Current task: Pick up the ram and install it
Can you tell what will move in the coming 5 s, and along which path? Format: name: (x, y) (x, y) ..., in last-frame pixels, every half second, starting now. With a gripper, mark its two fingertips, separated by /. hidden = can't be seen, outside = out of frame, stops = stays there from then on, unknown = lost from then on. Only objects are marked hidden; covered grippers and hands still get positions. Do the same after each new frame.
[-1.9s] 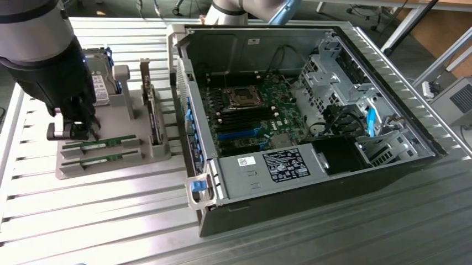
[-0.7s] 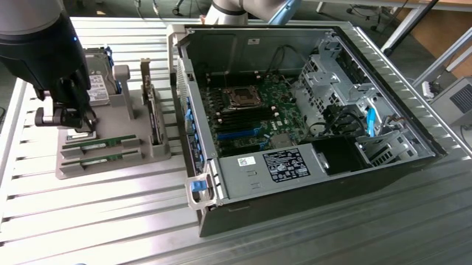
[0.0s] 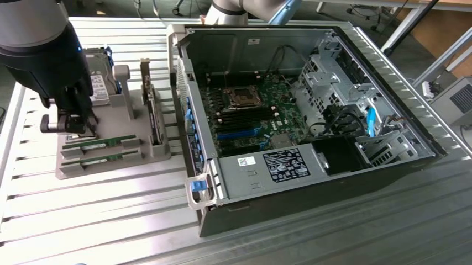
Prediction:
black robot gripper: (88, 136)/(91, 124) (90, 139)/(92, 127) (91, 141)/(93, 130) (92, 144)/(94, 132) (93, 146)/(96, 134) (94, 148)/(97, 136) (96, 150)/(98, 138) (97, 152)/(98, 140) (98, 153)/(99, 141) stops

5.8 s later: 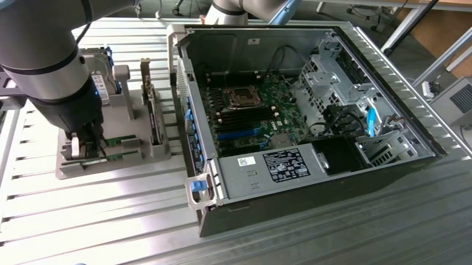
black robot gripper: (100, 158)/(102, 146) (100, 159)/(102, 147) (101, 160)/(103, 148) (101, 160)/(103, 149) (101, 161)/(103, 149) (101, 162)/(103, 150) (102, 162)/(103, 151) (102, 163)/(103, 152) stops

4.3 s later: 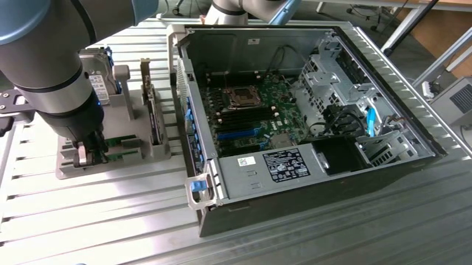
green RAM stick: (100, 159) (100, 157) (100, 157) (100, 157) (99, 155) (98, 154) (97, 153) (96, 151) (94, 149) (93, 147) (90, 144)
black robot gripper: (102, 163)/(103, 152) (101, 161)/(102, 154) (101, 159)/(102, 155) (101, 158)/(102, 155) (100, 157)/(101, 153) (99, 156)/(100, 152) (98, 154)/(99, 151) (97, 153)/(98, 149) (95, 150)/(96, 147) (94, 148)/(94, 144) (91, 145)/(92, 141)

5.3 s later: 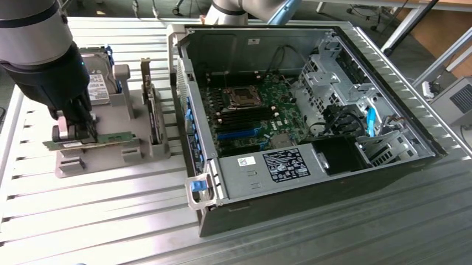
green RAM stick: (88, 141) (85, 136) (81, 129) (76, 121) (73, 117) (69, 111) (66, 104) (62, 100) (65, 100) (77, 99) (95, 98)
black robot gripper: (90, 143)/(91, 139) (86, 137)/(87, 133) (82, 130)/(83, 127) (77, 123)/(78, 119) (74, 118)/(75, 114) (71, 112)/(72, 108) (67, 106)/(68, 102) (64, 101)/(65, 97) (67, 100)/(68, 97) (80, 100)/(80, 96) (96, 99)/(97, 95)

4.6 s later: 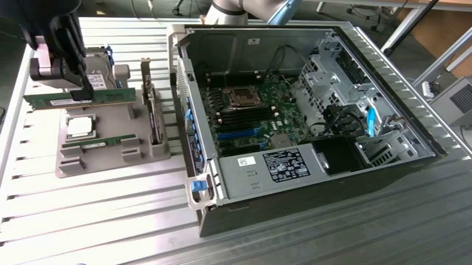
green RAM stick: (81, 99) (98, 98) (125, 96) (137, 95) (147, 94) (157, 93) (165, 93) (173, 92) (182, 92) (192, 91) (202, 91)
black robot gripper: (83, 99)/(84, 96) (100, 98)/(100, 95) (125, 96)/(126, 93) (139, 95)/(139, 92) (150, 95)/(150, 91) (159, 94)/(159, 91) (167, 94)/(167, 90) (175, 93)/(175, 89) (184, 92)/(184, 89) (195, 92)/(195, 88) (204, 91)/(204, 88)

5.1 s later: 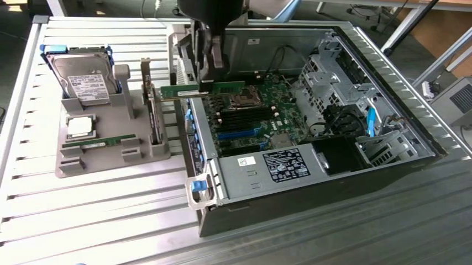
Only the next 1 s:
green RAM stick: (204, 91) (217, 89) (232, 88)
black robot gripper: (206, 91)/(206, 88) (220, 90)/(219, 86) (236, 89)/(235, 86)

